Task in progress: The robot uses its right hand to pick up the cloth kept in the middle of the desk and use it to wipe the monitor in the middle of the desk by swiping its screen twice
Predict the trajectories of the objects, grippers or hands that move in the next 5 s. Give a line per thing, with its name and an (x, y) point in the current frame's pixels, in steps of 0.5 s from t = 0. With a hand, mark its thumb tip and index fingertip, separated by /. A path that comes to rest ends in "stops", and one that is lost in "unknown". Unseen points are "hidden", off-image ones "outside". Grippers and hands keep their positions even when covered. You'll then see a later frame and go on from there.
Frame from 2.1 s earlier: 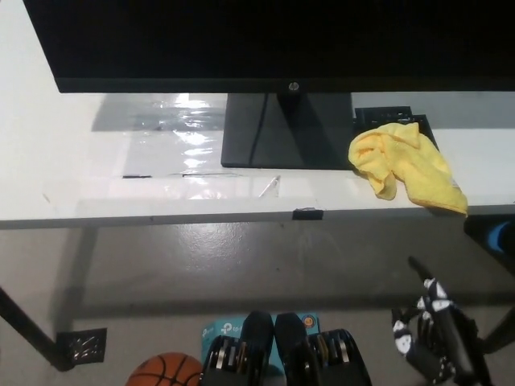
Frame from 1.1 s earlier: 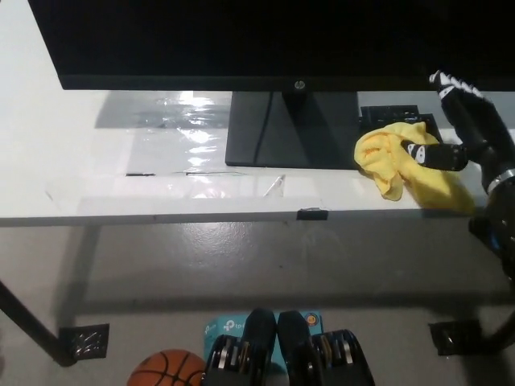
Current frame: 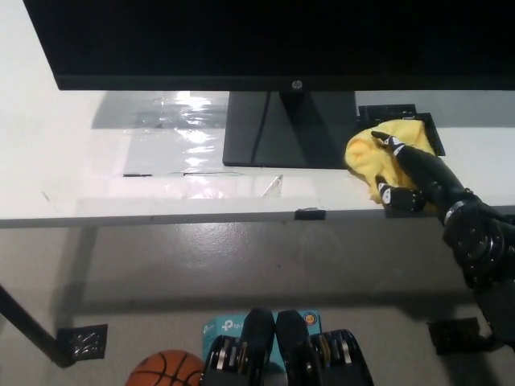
yellow cloth: (394, 162) (396, 201) (405, 195) (403, 181) (395, 156) (393, 115) (429, 51) (503, 6) (474, 6) (406, 8) (320, 28)
black HP monitor: (286, 56) (286, 56) (286, 56) (286, 56) (286, 56) (286, 56) (286, 56) (285, 56) (279, 56) (269, 56) (269, 55)
right robot hand: (378, 178)/(373, 133) (378, 173)/(369, 179) (386, 167)/(373, 174) (394, 143)/(382, 151) (402, 107)/(389, 113) (419, 63)/(407, 61) (447, 18)/(439, 2) outside outside outside (348, 0)/(340, 0)

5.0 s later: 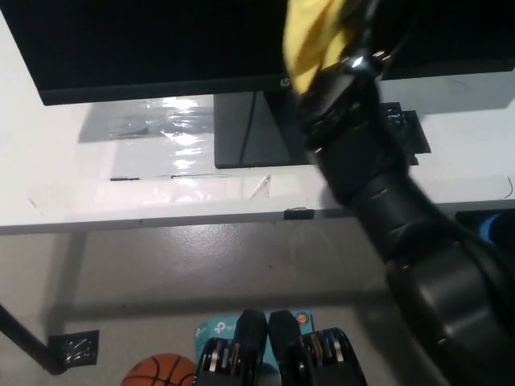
yellow cloth: (320, 28) (213, 64) (240, 47) (290, 37) (387, 29) (454, 32) (453, 70) (408, 145) (387, 186) (386, 186) (382, 178)
black HP monitor: (269, 55) (283, 55) (282, 55) (290, 54) (285, 53) (280, 54) stops
right robot hand: (348, 0)/(340, 0) (243, 14)/(233, 2) (270, 0)/(261, 0) (318, 0)/(311, 0) (420, 0)/(414, 0) (492, 1)/(486, 0) (489, 28)/(482, 25) (444, 105)/(433, 99) (419, 165)/(410, 163) (401, 171)/(396, 160) (401, 175)/(399, 129)

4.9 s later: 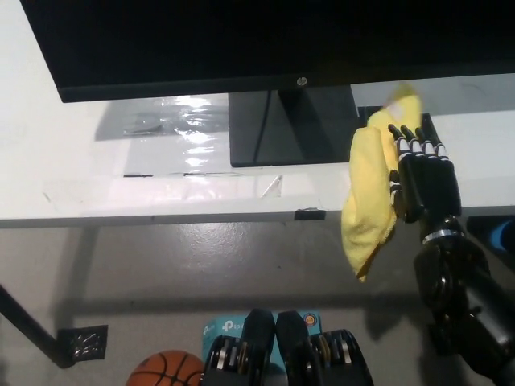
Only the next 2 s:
right robot hand: (394, 172)/(391, 126) (430, 187)/(429, 141) (484, 288)/(491, 251) (386, 344)/(381, 318) (377, 344)/(380, 305)

